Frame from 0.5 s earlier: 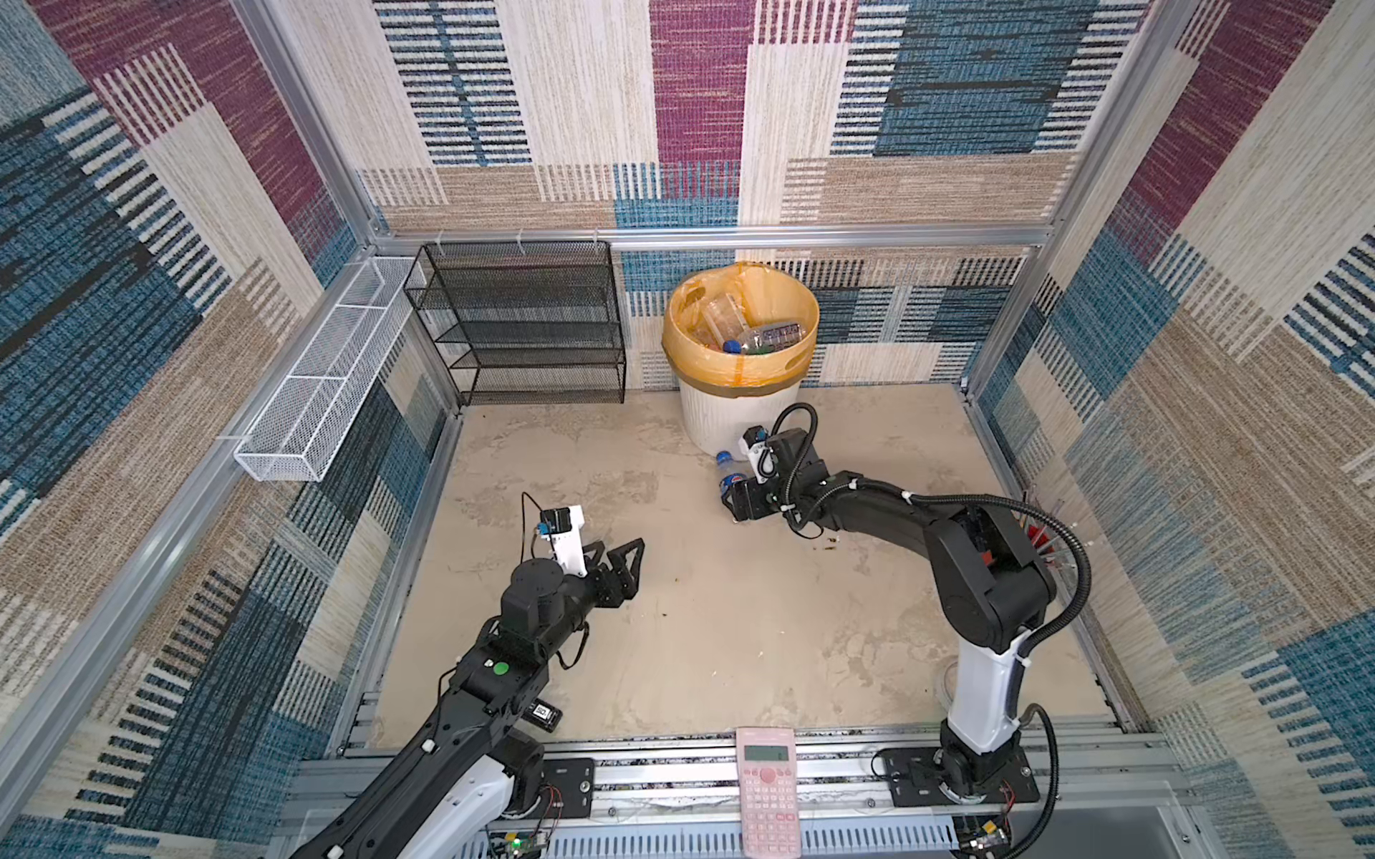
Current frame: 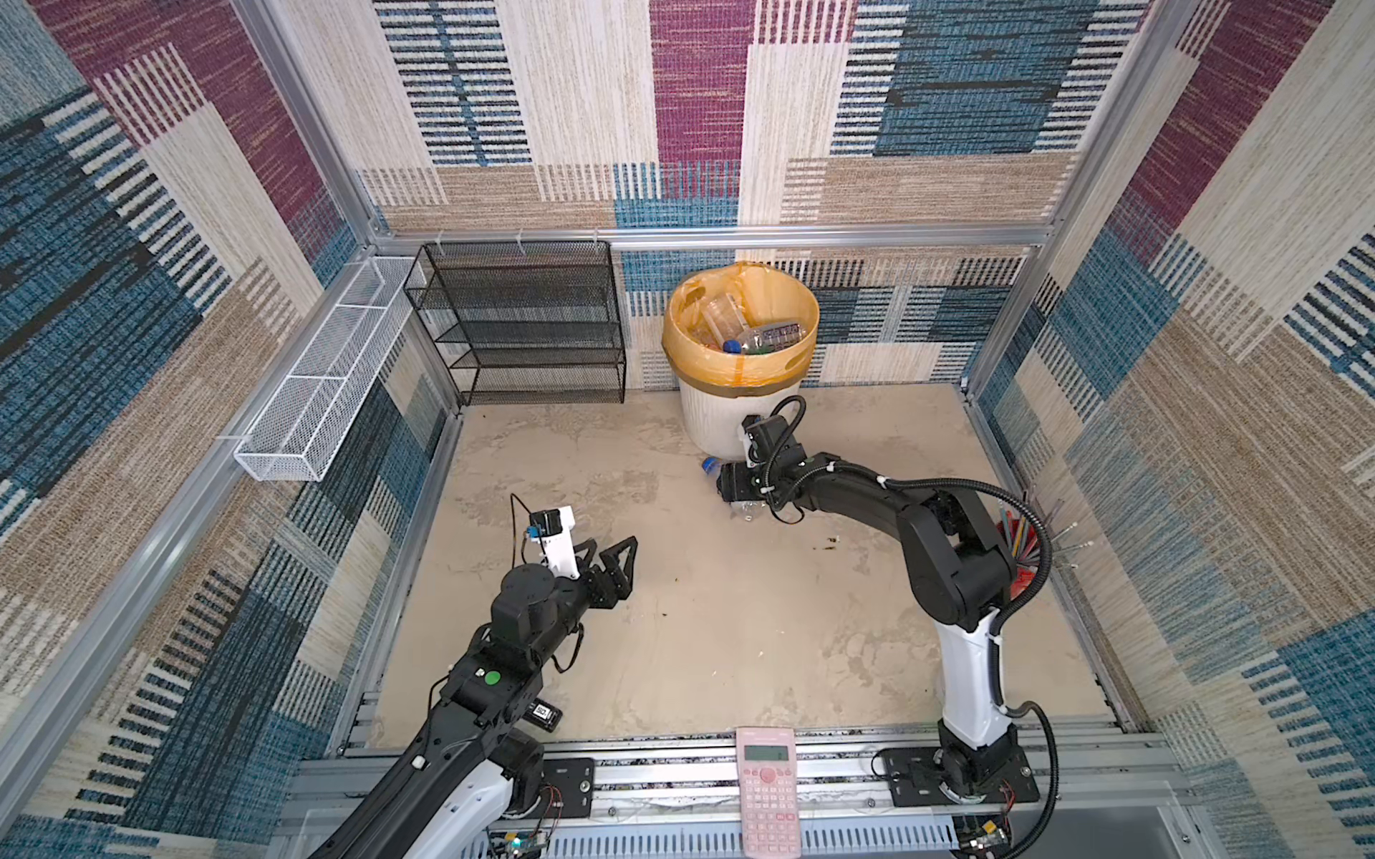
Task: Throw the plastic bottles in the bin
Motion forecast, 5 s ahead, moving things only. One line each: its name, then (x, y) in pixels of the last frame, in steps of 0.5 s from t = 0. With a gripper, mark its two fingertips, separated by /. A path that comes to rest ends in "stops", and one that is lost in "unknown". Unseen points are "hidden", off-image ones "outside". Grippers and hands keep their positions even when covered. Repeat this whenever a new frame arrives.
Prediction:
clear plastic bottle with blue cap and label: (728, 487) (758, 509) (788, 530) (825, 545) (887, 530) (886, 509) (881, 467) (862, 346) (699, 316) stops
left gripper: (636, 539)/(593, 541) (637, 539)/(594, 542) (638, 539)/(595, 543) (639, 537)/(596, 541) (645, 524)/(602, 528) (641, 519)/(598, 525) (638, 515)/(595, 521) (636, 511)/(593, 518) (629, 505)/(587, 511) (623, 508)/(578, 513) (593, 510)/(539, 521)
right gripper: (720, 490)/(737, 472) (747, 518)/(771, 502) (775, 546)/(804, 532) (808, 566)/(844, 555) (862, 552)/(907, 550) (859, 527)/(909, 524) (853, 483)/(907, 479) (829, 365)/(887, 361) (776, 179)/(836, 168) (852, 295)/(909, 284) (864, 469)/(910, 467)

